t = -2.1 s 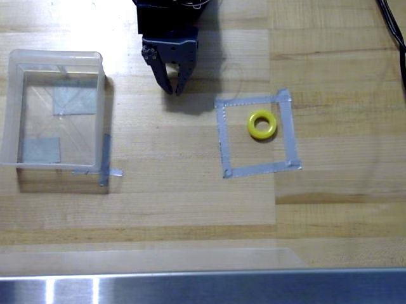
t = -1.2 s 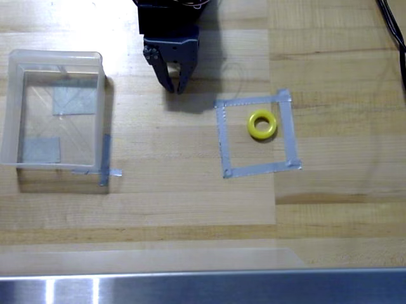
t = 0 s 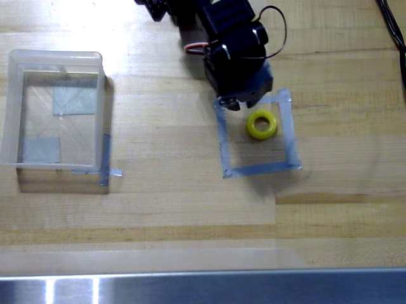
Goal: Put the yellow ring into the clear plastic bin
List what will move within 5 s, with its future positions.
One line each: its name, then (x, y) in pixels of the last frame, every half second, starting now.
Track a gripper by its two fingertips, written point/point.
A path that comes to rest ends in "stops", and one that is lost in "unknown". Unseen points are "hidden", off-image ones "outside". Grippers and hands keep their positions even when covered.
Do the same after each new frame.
yellow ring: (262, 125) (262, 125) (261, 125) (254, 123) (254, 123) (251, 123) (227, 113) (156, 104) (85, 95) (60, 105) (62, 116)
gripper: (245, 107)/(241, 108) (273, 119)/(244, 126) (253, 127)/(224, 131) (246, 126)/(217, 129) (247, 127)/(218, 130) (245, 124)/(241, 124) (224, 114)/(220, 114) (91, 90)/(88, 88) (43, 85)/(40, 82) (62, 106)/(59, 104) (53, 115)/(50, 113)

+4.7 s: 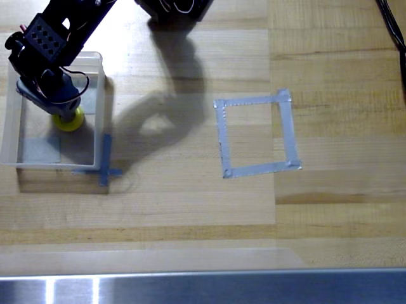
yellow ring: (68, 117) (57, 115) stops
gripper: (64, 117)/(61, 115) (52, 114)/(49, 112) (53, 115)/(34, 101) (59, 124)/(35, 111) (130, 122)/(124, 121) (159, 105)/(157, 105) (163, 108)/(161, 108) (171, 107)/(170, 107) (172, 101)/(170, 101) stops

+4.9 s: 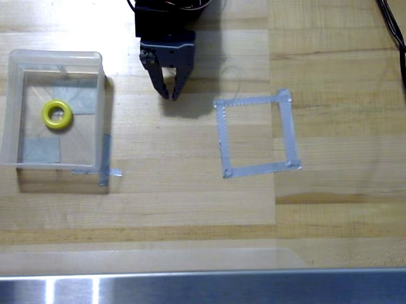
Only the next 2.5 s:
gripper: (172, 98)/(171, 98) (172, 98)/(171, 98) (172, 98)/(171, 98) (173, 89)/(172, 88) (173, 83)/(172, 83) (173, 83)/(172, 83)

